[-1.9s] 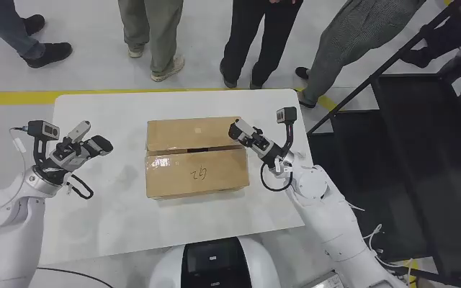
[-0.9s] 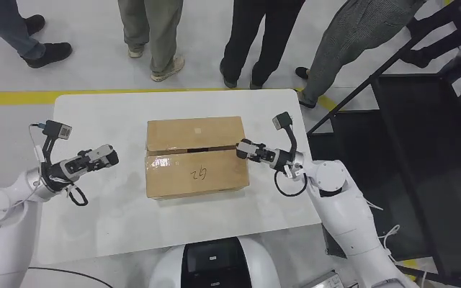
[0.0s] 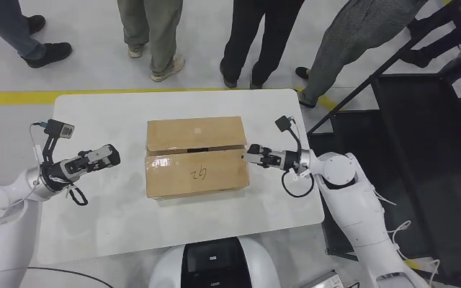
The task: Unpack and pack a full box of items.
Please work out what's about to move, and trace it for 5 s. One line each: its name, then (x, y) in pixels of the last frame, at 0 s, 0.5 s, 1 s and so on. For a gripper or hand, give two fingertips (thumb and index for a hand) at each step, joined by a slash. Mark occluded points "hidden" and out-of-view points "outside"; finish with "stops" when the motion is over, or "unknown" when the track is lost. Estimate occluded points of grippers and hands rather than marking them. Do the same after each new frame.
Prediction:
brown cardboard box: (197, 157) (196, 158) (195, 165) (197, 176) (197, 177) (197, 177) (197, 177) (197, 171) (196, 162) stops
robot's left gripper: (121, 152)/(108, 150) (121, 152)/(108, 150) (121, 152)/(108, 150) (121, 152)/(108, 150) (131, 159)/(116, 157) (142, 154)/(124, 143) (156, 145)/(137, 132) (156, 112)/(130, 97) (149, 94)/(141, 77) (154, 104)/(155, 89) (146, 91)/(137, 79)
robot's right gripper: (243, 158)/(249, 152) (237, 165)/(243, 157) (240, 198)/(234, 183) (233, 220)/(237, 204) (232, 225)/(234, 207) (258, 205)/(239, 183) (267, 200)/(244, 179) (268, 195)/(244, 175) (269, 189)/(249, 168) (270, 187)/(251, 166) (253, 182)/(239, 162)

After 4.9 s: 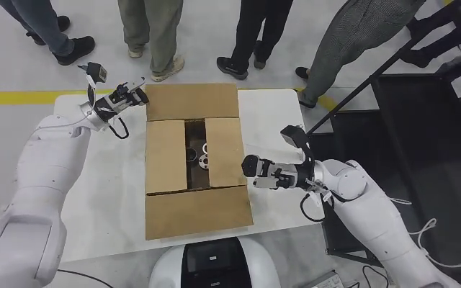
brown cardboard box: (196, 161) (196, 161) (196, 161) (196, 161) (196, 161) (193, 161) (189, 161) (187, 161) stops
human hand on the right: outside outside outside outside outside outside (108, 18)/(113, 27) (138, 27)/(135, 36) outside outside outside
robot's left gripper: (148, 93)/(142, 79) (136, 118)/(123, 116) (130, 138)/(114, 141) (131, 137)/(118, 140) (128, 134)/(115, 137) (119, 123)/(84, 128) (124, 129)/(110, 121) (127, 148)/(128, 132) (130, 129)/(124, 117) (172, 132)/(179, 128) (186, 128)/(193, 123)
robot's right gripper: (258, 186)/(242, 164) (214, 172)/(219, 157) (196, 173)/(208, 161) (184, 173)/(202, 165) (163, 181)/(187, 176) (133, 201)/(144, 182) (116, 214)/(131, 192) (137, 179)/(142, 162) (181, 166)/(182, 151) (227, 144)/(227, 151) (233, 151)/(231, 160)

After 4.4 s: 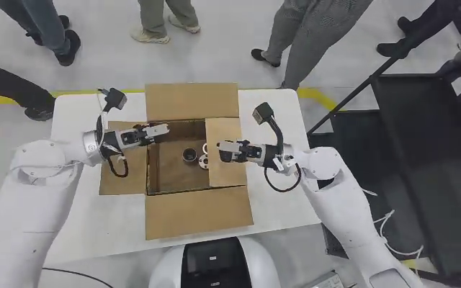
robot's left gripper: (164, 132)/(167, 128) (186, 128)/(193, 123) (193, 128)/(202, 126) (204, 131)/(218, 123) (223, 125)/(225, 116) (246, 126)/(247, 117) (238, 120)/(239, 114) (170, 102)/(155, 106) (121, 113)/(105, 116) (84, 114)/(68, 109) (84, 120)/(66, 113)
robot's right gripper: (220, 145)/(220, 151) (233, 151)/(231, 160) (232, 150)/(230, 159) (235, 149)/(232, 159) (233, 159)/(226, 165) (229, 170)/(229, 172) (248, 150)/(256, 161) (253, 142)/(261, 155) (243, 142)/(256, 153) (209, 159)/(233, 144) (180, 173)/(210, 144)

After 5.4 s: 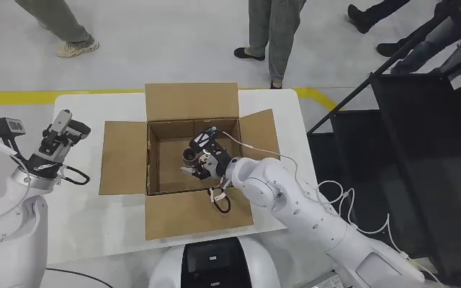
dark hollow metal cylinder: (190, 156) (190, 156) (190, 156) (184, 155) (177, 155) (203, 159) (234, 165) (240, 167) (240, 168) (240, 168) (260, 184)
robot's right gripper: (180, 173)/(210, 144) (172, 180)/(196, 145) (175, 172)/(198, 140) (180, 163)/(190, 150) (168, 163)/(177, 149) (192, 166)/(202, 149) (234, 171)/(248, 158) (235, 172)/(248, 159) (235, 172)/(248, 159) (235, 172)/(248, 159) (251, 191)/(263, 177)

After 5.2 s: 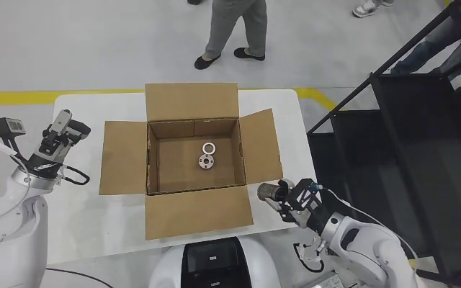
dark hollow metal cylinder: (269, 192) (290, 194) (296, 174) (297, 168) stops
robot's right gripper: (265, 198)/(276, 184) (285, 196)/(297, 186) (289, 173)/(302, 166) (291, 164)/(304, 159) (288, 167)/(301, 162) (282, 164)/(317, 156) (277, 142)/(321, 127) (218, 181)/(249, 144) (211, 191)/(236, 152) stops

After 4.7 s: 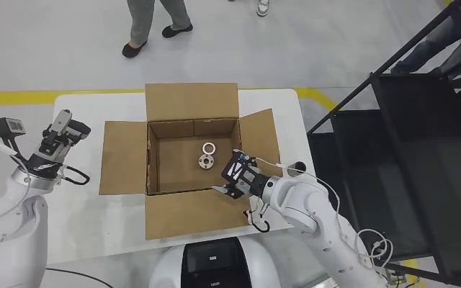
metal flange with bolt holes: (206, 161) (206, 161) hidden (206, 161) (206, 161) (206, 161) (200, 160) (188, 162) (207, 164) (215, 165) (246, 171)
robot's right gripper: (211, 191)/(236, 152) (198, 195)/(218, 152) (184, 186)/(202, 149) (192, 180)/(215, 150) (190, 176)/(218, 154) (194, 172)/(216, 154) (196, 164)/(207, 153) (179, 171)/(189, 156) (200, 172)/(211, 157) (203, 174)/(213, 158) (219, 185)/(227, 168)

